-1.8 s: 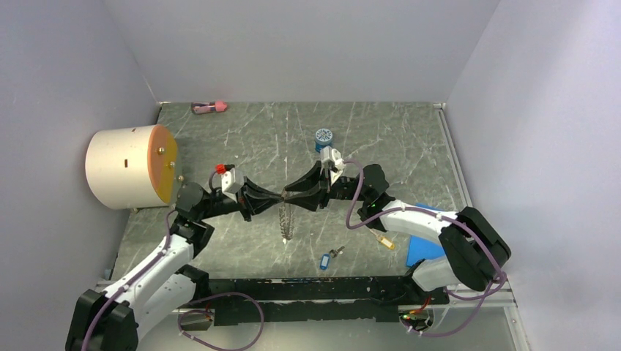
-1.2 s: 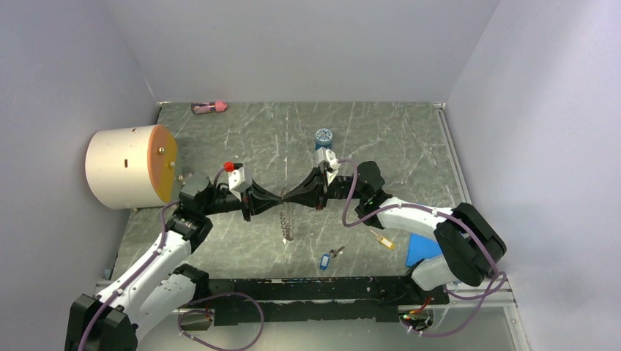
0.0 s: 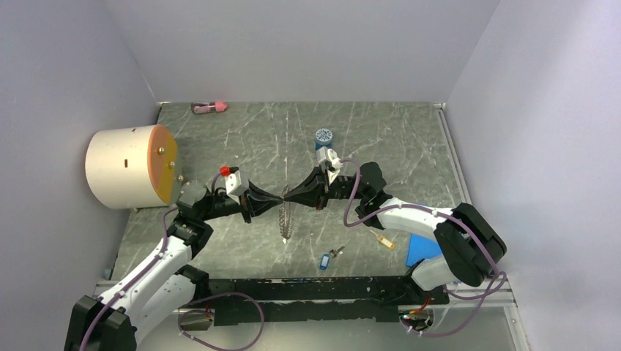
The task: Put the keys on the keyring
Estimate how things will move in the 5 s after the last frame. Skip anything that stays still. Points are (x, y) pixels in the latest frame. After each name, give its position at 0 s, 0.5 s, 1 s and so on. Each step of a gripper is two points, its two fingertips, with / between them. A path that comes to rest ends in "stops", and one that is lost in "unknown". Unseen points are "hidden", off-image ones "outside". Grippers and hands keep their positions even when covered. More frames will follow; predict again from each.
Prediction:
large metal keyring: (284, 213) (283, 217) (293, 204) (292, 210) (290, 211) (289, 211) (282, 215) stops
robot's left gripper: (282, 200)/(282, 200) (283, 201)/(283, 201) (289, 187)/(289, 187) (284, 196)/(284, 196) (284, 196)/(284, 196) (288, 196)/(288, 196) (273, 202)/(273, 202) (279, 201)/(279, 201) (287, 196)/(287, 196) stops
robot's right gripper: (283, 198)/(283, 197) (296, 194)/(299, 175) (309, 197)/(316, 186) (321, 175)/(339, 165) (348, 181)/(373, 184) (349, 205)/(374, 211) (358, 207)/(382, 216) (374, 221)/(387, 229) (383, 234)/(389, 238) stops

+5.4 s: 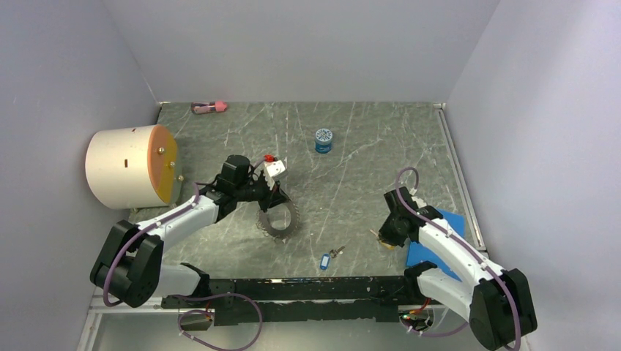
large metal keyring: (278, 217) (279, 217) (280, 216) (284, 213) (286, 211) (288, 212) (294, 215) (297, 212) (297, 214) stops
key with yellow tag: (383, 239) (381, 233) (377, 224) (363, 203) (352, 186) (344, 186) (320, 203) (306, 208) (304, 208) stops
robot's right gripper: (382, 238)/(384, 239) (383, 238)/(384, 238) (380, 217)/(380, 217) (368, 187)/(368, 187) (357, 178)/(357, 178) (348, 180)/(348, 180) (320, 196)/(320, 196) (308, 202)/(308, 202) (303, 201)/(303, 201) (300, 199)/(300, 199) (301, 197)/(301, 197)

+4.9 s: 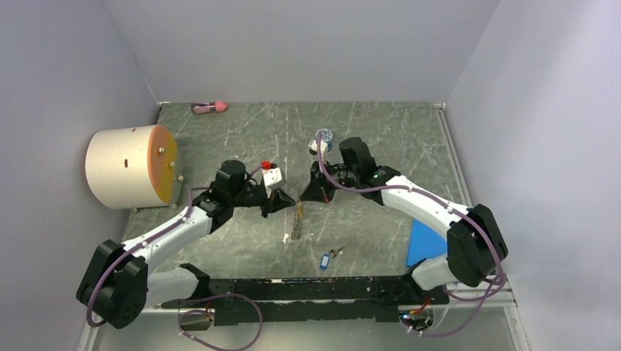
robot's right gripper: (300, 197)/(301, 197) (304, 198)/(304, 198) (306, 196)/(308, 193) (314, 182)/(329, 168) (311, 196)/(324, 172) (303, 207)/(306, 184) (300, 204)/(301, 195) (301, 203)/(302, 197) (302, 201)/(302, 201) (305, 200)/(305, 199) (316, 208)/(331, 190)

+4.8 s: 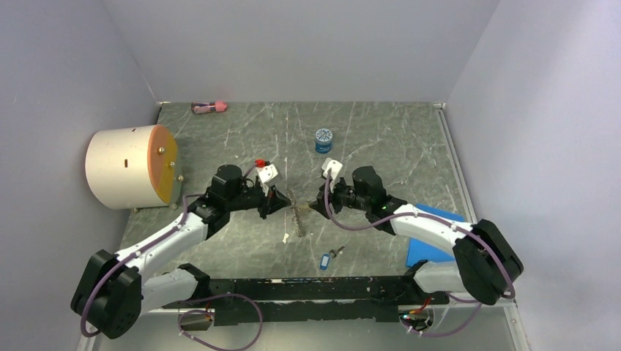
large metal keyring: (297, 214) (288, 213) (282, 214) stops
key with yellow tag: (305, 208) (300, 205) (300, 205) (300, 205) (300, 205) (308, 198) (322, 188) (334, 181) (316, 190) (297, 199) (293, 204)
robot's left gripper: (291, 202)/(291, 202) (280, 204)/(280, 204) (271, 201)/(271, 201) (274, 199)/(274, 199) (275, 197)/(275, 197) (275, 199)/(275, 199) (277, 199)/(277, 199) (280, 200)/(280, 200) (285, 200)/(285, 200) stops
robot's right gripper: (310, 205)/(319, 189) (324, 201)/(344, 188) (312, 190)/(326, 186) (303, 196)/(311, 196) (307, 203)/(310, 203) (311, 197)/(311, 197) (327, 184)/(328, 184) (337, 178)/(337, 178) (317, 188)/(317, 188) (296, 195)/(296, 195) (291, 199)/(291, 199)

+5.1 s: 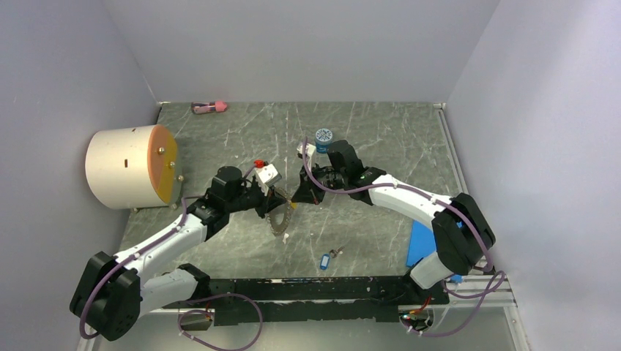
large metal keyring: (279, 213) (280, 213) (280, 212) (285, 214) (290, 215) (293, 216) (296, 218) (298, 219) (297, 219) (303, 218) (304, 217)
key with yellow tag: (293, 205) (291, 204) (291, 205) (294, 204) (296, 204) (298, 206) (299, 210) (300, 212) (301, 212) (310, 212) (319, 215)
robot's left gripper: (286, 200)/(286, 200) (286, 200)/(286, 200) (285, 200)/(285, 200) (285, 199)/(285, 199) (287, 202)/(287, 202) (294, 205)/(294, 205) (295, 207)/(295, 207) (295, 207)/(295, 207) (295, 206)/(295, 207) (288, 199)/(291, 208) (292, 203)/(294, 212)
robot's right gripper: (292, 199)/(292, 199) (293, 199)/(293, 198) (292, 200)/(293, 199) (295, 202)/(308, 186) (301, 192)/(317, 170) (300, 206)/(303, 189) (298, 210)/(297, 202) (298, 209)/(297, 203) (298, 205)/(298, 205) (303, 205)/(303, 205) (316, 209)/(316, 208)

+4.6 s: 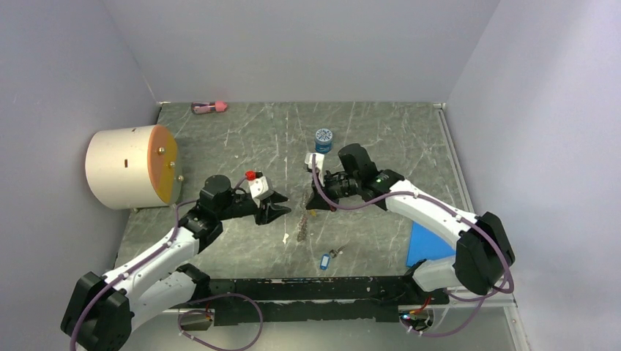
large metal keyring: (305, 218) (304, 216) (300, 218) (300, 219) (300, 218) (301, 218) (308, 209) (299, 207) (298, 207) (300, 210) (301, 214)
key with yellow tag: (313, 212) (321, 216) (317, 218) (317, 219) (317, 219) (314, 213) (311, 196) (307, 196) stops
robot's left gripper: (288, 199)/(291, 209) (295, 205)/(297, 214) (308, 206)/(308, 214) (313, 211)/(313, 213) (314, 213)/(314, 213) (312, 210)/(312, 210) (303, 193)/(303, 193) stops
robot's right gripper: (307, 206)/(307, 206) (317, 211)/(317, 210) (314, 213)/(314, 213) (314, 214)/(314, 213) (315, 215)/(315, 214) (316, 203)/(321, 187) (312, 205)/(313, 194) (308, 200)/(307, 193) (307, 200)/(307, 193) (311, 196)/(311, 189) (306, 197)/(306, 191)

